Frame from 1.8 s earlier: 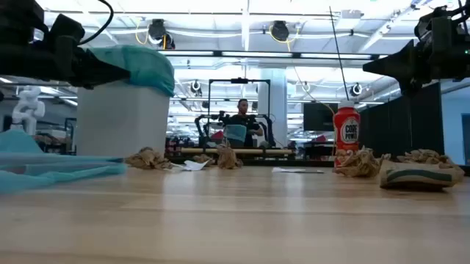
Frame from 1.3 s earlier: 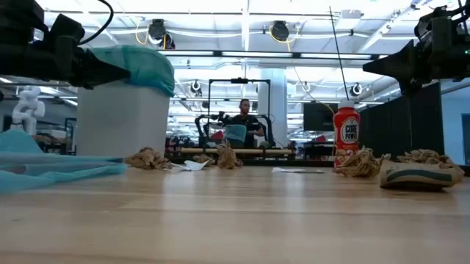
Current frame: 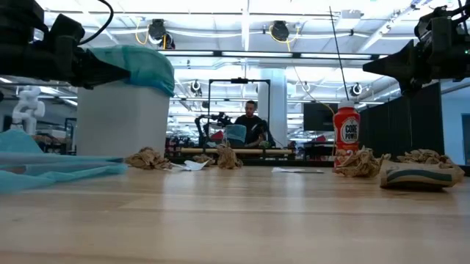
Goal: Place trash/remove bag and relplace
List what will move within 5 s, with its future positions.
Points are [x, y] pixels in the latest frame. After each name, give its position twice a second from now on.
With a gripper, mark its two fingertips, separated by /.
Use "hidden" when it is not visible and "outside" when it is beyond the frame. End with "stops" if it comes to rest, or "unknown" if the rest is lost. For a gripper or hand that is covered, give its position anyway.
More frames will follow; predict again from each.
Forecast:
crumpled brown paper: [148, 159] [148, 159] [148, 159] [148, 159] [148, 159] [151, 160] [182, 135] [190, 75] [168, 26] [145, 41] [145, 51]
bent white paper scrap: [189, 166] [189, 166] [189, 166] [189, 166] [189, 166] [189, 166] [199, 164] [206, 164] stops
robot's left gripper: [131, 76]/[131, 76] [131, 63]/[131, 63] [130, 100]/[129, 97] [128, 134]/[130, 130] [134, 147]/[139, 142] [143, 153]/[149, 149] [179, 148]/[179, 148] [214, 59]/[214, 59] [168, 9]/[168, 9] [149, 37]/[149, 37] [151, 50]/[151, 50]
robot's right gripper: [363, 68]/[363, 68] [363, 68]/[363, 68] [363, 68]/[363, 68] [363, 68]/[363, 68] [363, 68]/[363, 68] [363, 68]/[363, 68] [363, 68]/[363, 68] [363, 68]/[363, 68] [363, 68]/[363, 68] [363, 61]/[363, 61] [368, 29]/[368, 29]

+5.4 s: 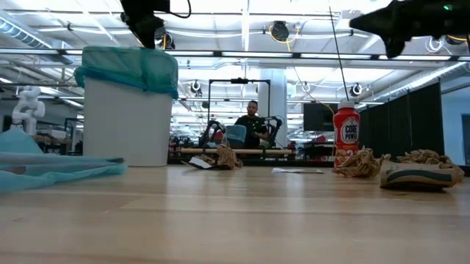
crumpled brown paper: [228, 158] [228, 158] [228, 158] [228, 158] [231, 158] [257, 150] [304, 143] [341, 150] [330, 158] stops
robot's left gripper: [151, 49]/[152, 51] [165, 32]/[166, 32] [168, 15]/[168, 15] [171, 28]/[171, 28] [170, 28]/[170, 28] [179, 24]/[179, 24] [184, 49]/[184, 49] [201, 94]/[201, 94] [204, 124]/[204, 126] [206, 140]/[208, 143] [202, 155]/[203, 158]
robot's right gripper: [348, 24]/[348, 24] [286, 47]/[290, 51] [245, 102]/[252, 104] [226, 133]/[235, 134] [224, 150]/[230, 150] [253, 144]/[253, 144] [305, 145]/[305, 145] [339, 142]/[339, 142] [329, 124]/[334, 125] [318, 119]/[324, 121] [314, 117]/[321, 119]

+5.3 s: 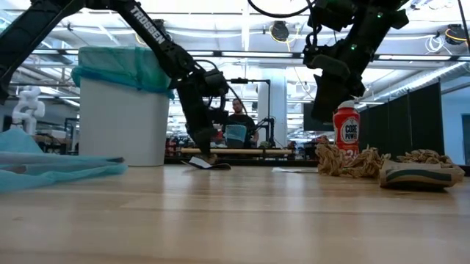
small brown paper wad: [206, 158] [188, 112] [170, 66] [159, 38] hidden hidden hidden hidden hidden hidden hidden
robot's left gripper: [206, 153]/[207, 153] [224, 99]/[224, 99] [183, 19]/[183, 19] [152, 47]/[152, 47] [151, 52]/[154, 55] [177, 20]/[179, 20] [192, 71]/[190, 71] [198, 104]/[195, 104] [195, 59]/[195, 59] [180, 62]/[180, 62] [160, 62]/[161, 64]
robot's right gripper: [313, 117]/[320, 119] [311, 116]/[318, 118] [311, 116]/[317, 118] [308, 114]/[314, 116] [308, 114]/[315, 116] [307, 113]/[313, 116] [308, 113]/[313, 116] [292, 106]/[297, 109] [243, 125]/[245, 121] [220, 160]/[224, 154] [216, 167]/[217, 167]

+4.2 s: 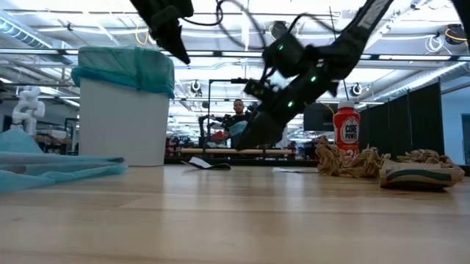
bent white paper scrap: [206, 164] [205, 163] [203, 162] [213, 163] [219, 164] [220, 165] [220, 165] [220, 165] [221, 164] [222, 144] [229, 94]
robot's left gripper: [186, 62]/[187, 62] [172, 61]/[172, 61] [160, 61]/[160, 63] [164, 56]/[165, 57] [166, 53]/[166, 54] [166, 53]/[166, 54] [164, 54]/[165, 55] [164, 54]/[165, 55] [169, 39]/[170, 40] [149, 40]/[149, 41] [153, 59]/[153, 59]
robot's right gripper: [236, 145]/[239, 140] [214, 168]/[218, 163] [218, 165]/[218, 165] [220, 158]/[220, 158] [231, 167]/[233, 159] [228, 144]/[230, 133] [242, 165]/[240, 152] [235, 169]/[236, 158] [234, 165]/[234, 165] [232, 133]/[232, 133] [243, 79]/[243, 79]

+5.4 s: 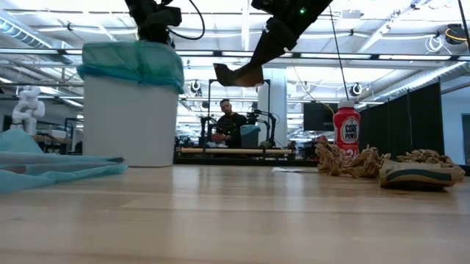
white trash bin with teal liner: [131, 103] [149, 101] [174, 98] [187, 96] stops
crumpled brown paper: [333, 158] [333, 158] [333, 158] [333, 158] [333, 158] [333, 158] [333, 158] [333, 158] [333, 158] [332, 158] [294, 82]
bent white paper scrap: [239, 76] [249, 65] [269, 15] [272, 4] hidden hidden hidden hidden hidden hidden hidden
robot's left gripper: [168, 63]/[168, 63] [188, 56]/[188, 56] [224, 53]/[224, 53] [227, 27]/[227, 27] outside [179, 19]/[179, 19] [176, 1]/[176, 1] outside [174, 0]/[174, 0] stops
robot's right gripper: [252, 65]/[252, 65] [260, 58]/[260, 58] [287, 2]/[287, 2] outside outside [215, 21]/[216, 22] [253, 3]/[253, 10] [317, 59]/[318, 65] [323, 134]/[329, 136] [318, 155]/[322, 155] [281, 66]/[281, 66]

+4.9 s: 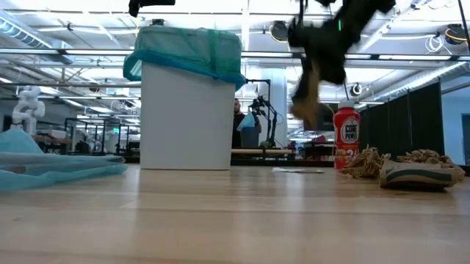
crumpled brown paper: [308, 101] [236, 4] [212, 28] hidden hidden hidden hidden hidden hidden hidden hidden
large crumpled brown paper: [365, 164] [365, 164] [365, 164] [365, 164] [365, 164] [365, 164] [365, 164] [362, 164] [354, 165] stops
flat white paper slip: [297, 170] [297, 170] [297, 170] [297, 170] [297, 170] [297, 170] [297, 170] [297, 170] [298, 170] [305, 170] [308, 170]
robot's left gripper: [174, 2]/[174, 2] [175, 4]/[175, 4] [182, 14]/[182, 14] [184, 14]/[184, 14] [184, 14]/[184, 14] [184, 15]/[184, 15] stops
robot's right gripper: [295, 98]/[295, 98] outside [206, 22]/[207, 24] [216, 3]/[220, 13] [264, 45]/[263, 53] [305, 126]/[304, 128] [327, 162]/[324, 156] [327, 173]/[322, 163] [323, 170]/[320, 163] [323, 171]/[323, 171] [304, 146]/[304, 146]

